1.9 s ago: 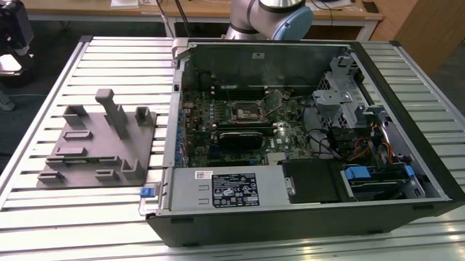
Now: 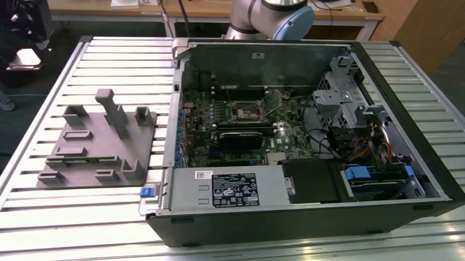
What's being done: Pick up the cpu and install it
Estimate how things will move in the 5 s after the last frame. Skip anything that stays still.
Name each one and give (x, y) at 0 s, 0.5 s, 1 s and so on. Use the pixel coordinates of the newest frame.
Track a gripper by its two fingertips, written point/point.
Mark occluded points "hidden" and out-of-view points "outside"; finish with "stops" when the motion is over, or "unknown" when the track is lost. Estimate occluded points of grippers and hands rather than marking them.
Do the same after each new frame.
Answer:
silver square CPU: (25, 59) (34, 59) (43, 59) (51, 59) (60, 59) (72, 59) (85, 59) (96, 59) (107, 59) (115, 60) (123, 60)
gripper: (52, 66)/(22, 65) (61, 66)/(32, 65) (72, 66)/(43, 66) (77, 66)/(48, 66) (83, 66)/(55, 66) (94, 66)/(66, 66) (107, 66)/(79, 66) (117, 67)/(90, 67) (127, 67)/(100, 67) (135, 68)/(107, 67) (141, 68)/(114, 68)

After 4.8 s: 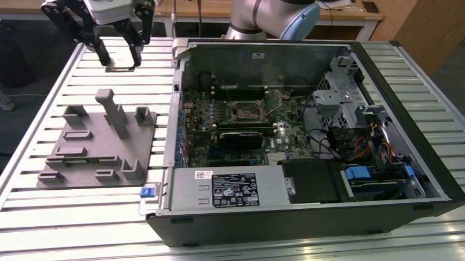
silver square CPU: (121, 60) (127, 61) (133, 61) (139, 62) (146, 62) (155, 62) (161, 62) (169, 63) (176, 63) (186, 64) (195, 64)
gripper: (139, 68)/(111, 68) (145, 68)/(118, 68) (150, 68)/(123, 68) (156, 69)/(129, 69) (163, 69)/(136, 69) (170, 70)/(144, 69) (178, 70)/(152, 70) (185, 70)/(159, 70) (192, 70)/(166, 70) (201, 71)/(176, 71) (212, 71)/(187, 71)

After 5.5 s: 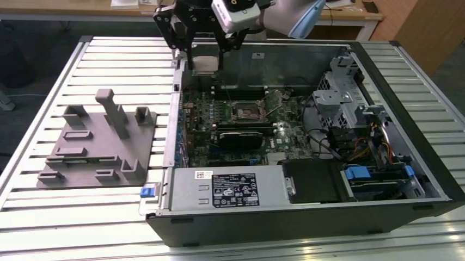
silver square CPU: (205, 65) (210, 62) (217, 61) (226, 61) (236, 61) (245, 62) (252, 62) stops
gripper: (219, 71)/(194, 71) (222, 68)/(198, 68) (229, 67)/(205, 67) (239, 67)/(215, 67) (248, 68)/(225, 68) (257, 68)/(233, 68) (262, 68)/(239, 68) stops

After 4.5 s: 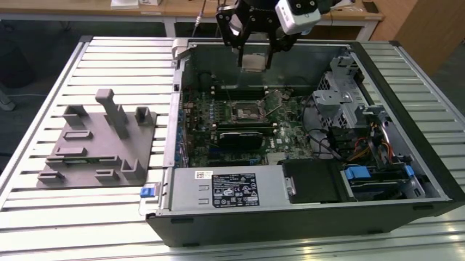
gripper: (264, 70)/(241, 68) (265, 71)/(242, 68) (265, 71)/(242, 67) (265, 72)/(243, 67) (266, 73)/(244, 67) (266, 74)/(245, 67) (266, 76)/(246, 67) (266, 77)/(247, 68) (266, 78)/(248, 68) stops

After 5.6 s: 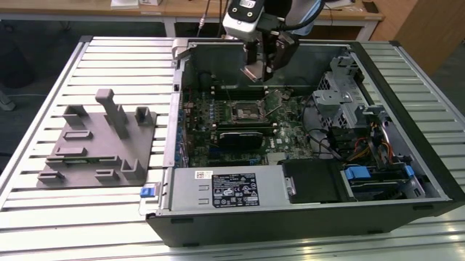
gripper: (265, 83)/(251, 70) (264, 84)/(252, 70) (264, 85)/(253, 71) (263, 86)/(254, 72) (263, 87)/(255, 72) (262, 88)/(256, 73) (261, 85)/(255, 71) (260, 86)/(255, 71) (259, 88)/(254, 74) stops

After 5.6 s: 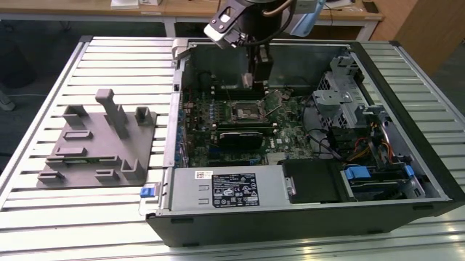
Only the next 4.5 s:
silver square CPU: (254, 80) (253, 82) (252, 84) (251, 86) (251, 87) (250, 90) (250, 92) (249, 95) stops
gripper: (256, 92)/(253, 78) (255, 93)/(252, 79) (254, 95)/(251, 81) (254, 97)/(251, 84) (253, 98)/(250, 85) (252, 101)/(250, 88) (252, 103)/(249, 90) (251, 106)/(249, 93) stops

